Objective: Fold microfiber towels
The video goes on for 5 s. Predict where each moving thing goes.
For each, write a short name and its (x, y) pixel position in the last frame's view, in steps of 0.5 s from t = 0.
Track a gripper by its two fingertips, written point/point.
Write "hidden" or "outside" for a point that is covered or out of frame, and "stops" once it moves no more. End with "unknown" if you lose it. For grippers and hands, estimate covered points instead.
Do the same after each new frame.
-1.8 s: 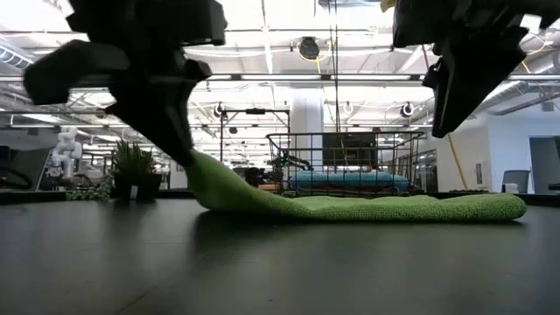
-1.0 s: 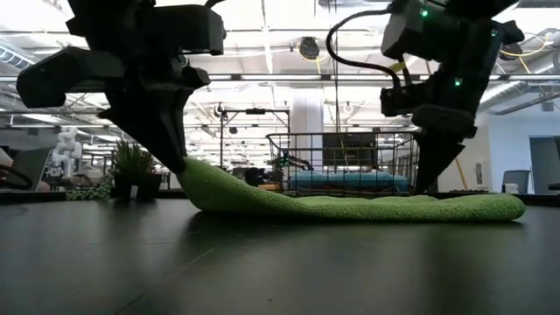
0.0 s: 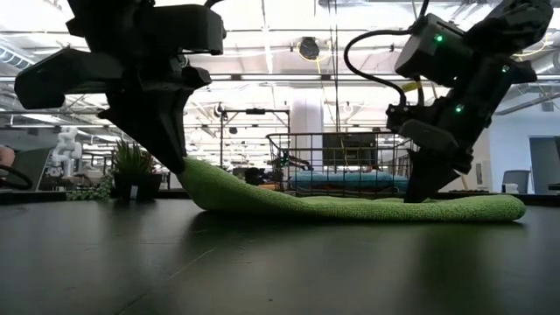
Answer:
green microfiber towel: (333, 200) (344, 180) (376, 171) (408, 175) (451, 170) (464, 177) (460, 186) (452, 195) (448, 201) (450, 202) (443, 200)
left gripper: (179, 173)/(185, 165) (284, 102)/(289, 96) (391, 83)/(396, 74) (423, 83)/(428, 73) (431, 82)/(436, 73) (448, 111)/(454, 103) (419, 128)/(425, 122) (378, 141)/(384, 136) (357, 163)/(364, 156) (369, 199)/(374, 184) (375, 199)/(379, 186)
right gripper: (411, 204)/(405, 200) (408, 205)/(402, 201) (408, 204)/(402, 201) (415, 181)/(409, 176) (425, 133)/(419, 128) (424, 85)/(419, 81) (424, 79)/(419, 75) (425, 83)/(420, 78) (427, 88)/(421, 84) (430, 97)/(425, 93) (434, 133)/(428, 128)

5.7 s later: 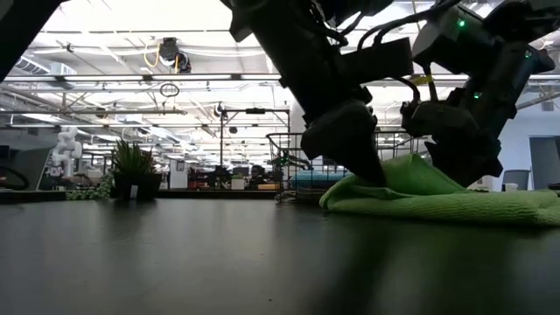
green microfiber towel: (432, 195) (435, 197) (437, 199) (440, 201) (440, 201) (440, 201) (440, 201) (440, 201) (440, 202) (441, 202) (446, 201)
left gripper: (383, 186)/(384, 180) (370, 179)/(372, 174) (357, 171)/(360, 167) (344, 164)/(347, 160) (236, 160)/(241, 155) (150, 158)/(156, 151) (148, 158)/(154, 152) (157, 155)/(163, 150) (161, 153)/(167, 148) (186, 143)/(192, 138) (223, 140)/(230, 135)
right gripper: (439, 192)/(433, 186) (435, 180)/(429, 175) (431, 168)/(426, 163) (427, 156)/(422, 151) (427, 163)/(420, 158) (420, 173)/(412, 167) (390, 191)/(382, 185) (384, 195)/(376, 189) (392, 209)/(382, 200) (398, 184)/(392, 179) (392, 170)/(387, 166)

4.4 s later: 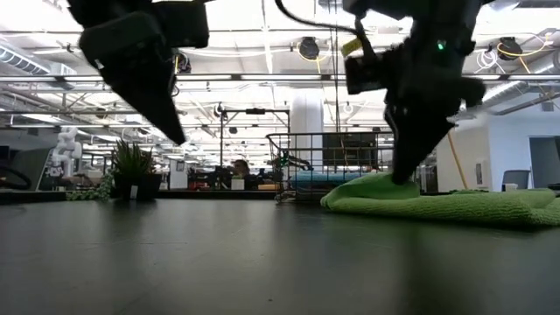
green microfiber towel: (440, 202) (446, 201) (447, 201) (447, 201) (447, 201) (437, 203) (381, 208) (336, 207) stops
left gripper: (179, 145)/(185, 140) (211, 136)/(218, 130) (270, 157)/(277, 152) (329, 178)/(336, 173) (388, 199)/(395, 194) (366, 210)/(376, 204) (264, 208)/(273, 203) (231, 139)/(238, 136) (220, 136)/(226, 131) (217, 147)/(222, 143) (221, 145)/(228, 141)
right gripper: (400, 186)/(393, 180) (392, 179)/(387, 174) (391, 137)/(386, 132) (390, 95)/(385, 90) (388, 53)/(384, 48) (376, 35)/(371, 31) (397, 77)/(392, 73) (409, 107)/(403, 102) (416, 178)/(409, 172) (409, 187)/(392, 187) (408, 187)/(381, 181)

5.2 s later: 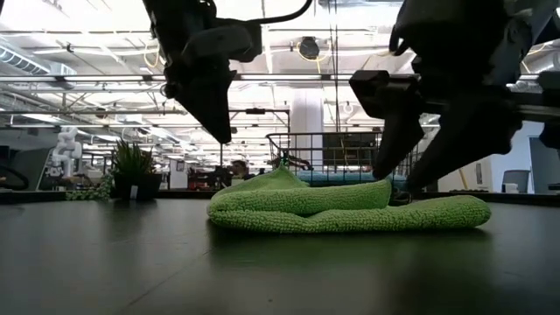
green microfiber towel: (336, 207) (336, 207) (337, 209) (337, 209) (337, 209) (337, 208) (351, 200) (384, 198) (422, 205) stops
left gripper: (223, 144)/(230, 140) (224, 144)/(232, 139) (224, 143)/(232, 139) (224, 143)/(232, 139) (225, 143)/(233, 139) (225, 143)/(233, 139) (225, 143)/(233, 139) (226, 142)/(234, 138) (239, 135)/(246, 132) (278, 143)/(285, 139) (320, 169)/(325, 164)
right gripper: (408, 187)/(376, 179) (396, 179)/(361, 164) (398, 214)/(363, 204) (413, 192)/(380, 180) (413, 192)/(378, 179) (389, 210)/(356, 192) (395, 165)/(379, 152) (438, 155)/(429, 148) (500, 179)/(485, 179) (481, 157)/(467, 154) (425, 104)/(419, 99)

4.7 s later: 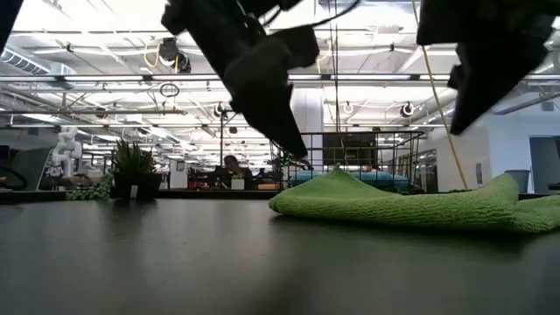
green microfiber towel: (422, 206) (422, 206) (412, 207) (402, 209) (394, 211) stops
left gripper: (300, 158)/(307, 154) (333, 176)/(338, 171) (331, 180)/(326, 173) (329, 184)/(315, 174) (333, 147)/(326, 144) (266, 143)/(256, 147) (274, 140)/(259, 151) (281, 136)/(264, 151) (282, 137)/(265, 151) (287, 130)/(272, 146) (279, 141)/(256, 171)
right gripper: (457, 135)/(452, 130) (403, 83)/(398, 79) (431, 97)/(425, 92) (459, 111)/(451, 106) (480, 123)/(466, 113) (483, 148)/(476, 142) (456, 154)/(448, 149) (477, 189)/(463, 168) (469, 186)/(458, 166) (465, 184)/(456, 164) (457, 185)/(451, 166)

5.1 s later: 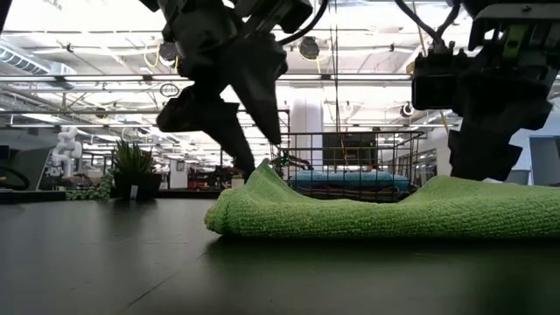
green microfiber towel: (394, 211) (393, 210) (396, 209) (394, 205) (386, 195) (391, 188) (384, 184) (399, 179) (404, 176) (406, 174) (398, 173)
left gripper: (277, 144)/(252, 178) (276, 167)/(248, 186) (297, 186)/(262, 191) (309, 186)/(277, 180) (308, 159)/(291, 149) (307, 162)/(291, 155) (312, 163)/(297, 156) (320, 155)/(305, 149) (323, 141)/(306, 136) (326, 132)/(308, 128) (331, 143)/(319, 140)
right gripper: (455, 186)/(450, 166) (446, 181)/(439, 175) (447, 183)/(440, 177) (448, 187)/(441, 181) (447, 192)/(440, 186) (428, 153)/(422, 147) (437, 154)/(431, 149) (458, 151)/(454, 146) (488, 150)/(482, 143) (505, 149)/(498, 141) (468, 146)/(462, 140)

